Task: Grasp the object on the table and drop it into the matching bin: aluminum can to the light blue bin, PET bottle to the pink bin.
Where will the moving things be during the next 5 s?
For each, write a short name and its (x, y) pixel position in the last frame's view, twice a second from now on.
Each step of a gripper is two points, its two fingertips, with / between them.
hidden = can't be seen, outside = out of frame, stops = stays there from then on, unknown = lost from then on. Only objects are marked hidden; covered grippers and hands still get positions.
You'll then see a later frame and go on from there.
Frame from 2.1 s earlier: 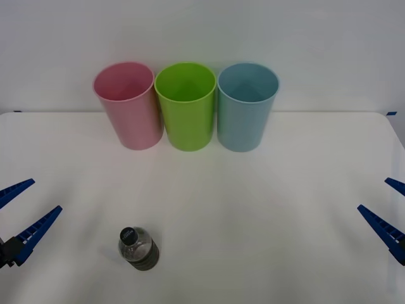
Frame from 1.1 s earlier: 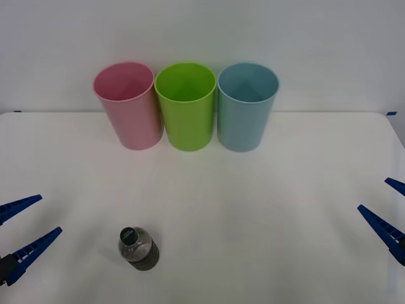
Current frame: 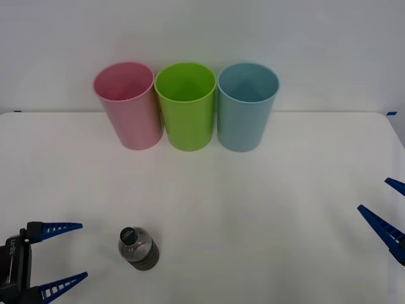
PET bottle with black cap: (139, 249) (139, 249) (139, 249) (139, 249) (138, 245) (137, 241) (134, 235) (114, 220) (73, 188) (49, 149) (37, 98)
robot's left gripper: (83, 274)/(79, 229) (104, 269)/(98, 225) (121, 271)/(116, 227) (141, 263)/(133, 220) (151, 259)/(144, 217) (151, 255)/(145, 220) (148, 237)/(146, 228) (131, 221)/(128, 213) (83, 185)/(78, 180) (63, 144)/(58, 140) (46, 86)/(39, 84)

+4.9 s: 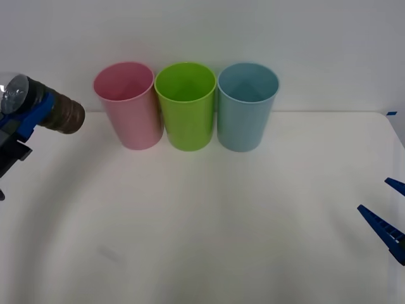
PET bottle with black cap: (35, 104) (46, 58) (76, 37) (93, 32) (107, 32) (120, 64) (128, 93) (126, 102) (125, 107) stops
robot's left gripper: (47, 94)/(40, 92) (58, 48)/(50, 47) (86, 30)/(78, 28) (103, 25)/(94, 22) (118, 25)/(110, 21) (127, 29)/(106, 21) (136, 33)/(99, 19) (118, 51)/(84, 40) (79, 100)/(48, 85) (54, 164)/(26, 142) (42, 214)/(20, 184)

